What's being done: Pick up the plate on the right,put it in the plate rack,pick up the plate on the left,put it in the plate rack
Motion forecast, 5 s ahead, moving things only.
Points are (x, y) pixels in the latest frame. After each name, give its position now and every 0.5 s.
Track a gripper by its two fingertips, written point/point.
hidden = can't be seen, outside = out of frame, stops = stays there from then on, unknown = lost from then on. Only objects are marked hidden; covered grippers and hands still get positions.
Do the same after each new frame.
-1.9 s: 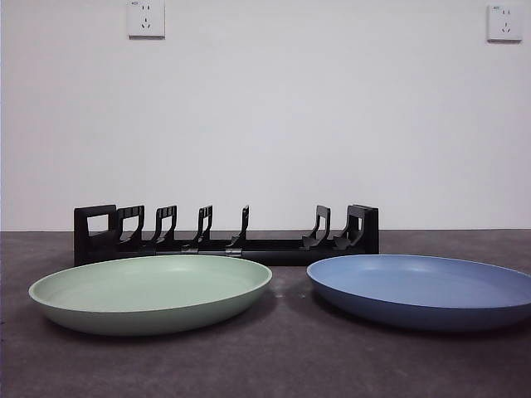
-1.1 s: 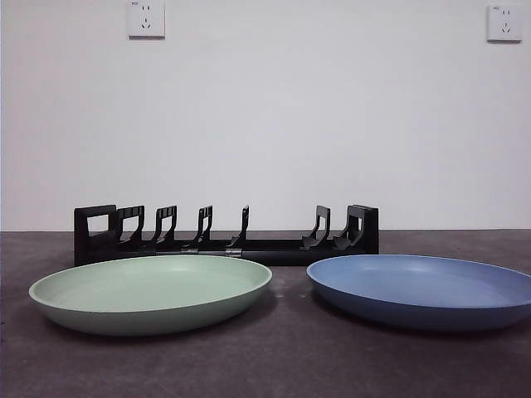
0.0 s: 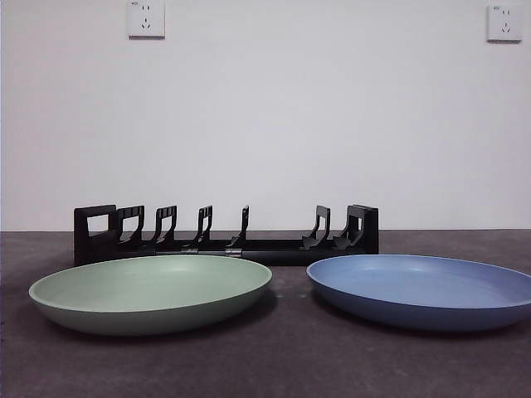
blue plate: (424, 292) (424, 292) (424, 292) (424, 292) (424, 292) (424, 292) (418, 272) (390, 88) (312, 32) stops
left gripper: outside outside outside outside outside outside outside outside (200, 22)/(242, 0) (213, 19)/(234, 3) (222, 22)/(229, 13)
right gripper: outside outside outside (482, 193)/(529, 200) (477, 259)/(529, 267) (493, 283)/(518, 282) (497, 261)/(509, 263) (474, 80)/(488, 89) (402, 37)/(412, 50) stops

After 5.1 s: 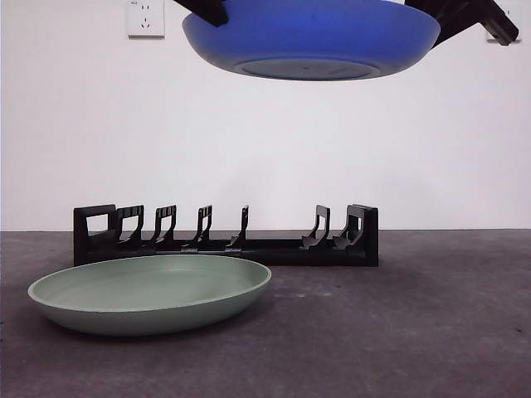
blue plate: (311, 37) (305, 37) (265, 45) (224, 50) (167, 67) (159, 106) (156, 146) (151, 178) (153, 188) stops
left gripper: (223, 23)/(228, 15) (220, 26)/(227, 15) (220, 26)/(224, 18) (209, 17)/(210, 11) (163, 15)/(163, 11) (157, 55)/(158, 50) (158, 101)/(160, 96) (157, 137)/(158, 133) (150, 157)/(158, 148) (129, 73)/(143, 55) outside
right gripper: (404, 40)/(414, 52) (393, 33)/(406, 55) outside outside outside outside outside outside outside outside (285, 60)/(324, 90)

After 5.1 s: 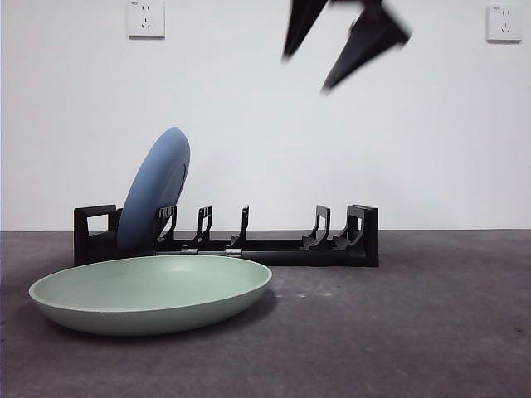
green plate: (151, 294) (151, 294) (151, 294) (151, 294) (151, 294) (151, 296) (174, 253) (249, 118) (268, 67) (263, 43) (262, 40)
left gripper: outside outside outside outside outside outside outside outside (134, 47)/(185, 17) (161, 53)/(184, 30) (179, 42)/(186, 31)
right gripper: (285, 60)/(324, 90) (250, 217)/(294, 233) (245, 247)/(288, 260) (243, 253)/(285, 267) (238, 264)/(271, 273) (250, 278)/(259, 280) (275, 236)/(283, 238) (344, 111)/(355, 118) (373, 77)/(383, 87) (370, 72)/(380, 82) (362, 73)/(377, 86)

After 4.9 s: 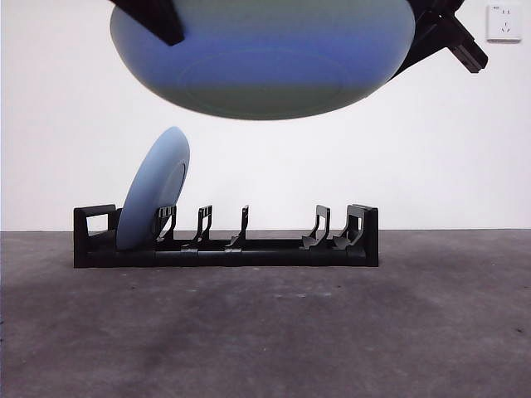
green plate: (262, 40) (261, 40) (282, 31) (265, 64) (240, 123) (230, 182) (228, 188) (234, 191) stops
left gripper: (178, 42)/(184, 32) (183, 40)/(189, 30) outside (268, 52)/(269, 46) (256, 96)/(256, 91) (250, 161)/(251, 156) (247, 171)/(249, 166) (245, 134)/(259, 128) (184, 21)/(202, 14) outside outside
right gripper: (369, 76)/(379, 85) (345, 66)/(371, 89) outside outside outside outside outside outside outside outside outside

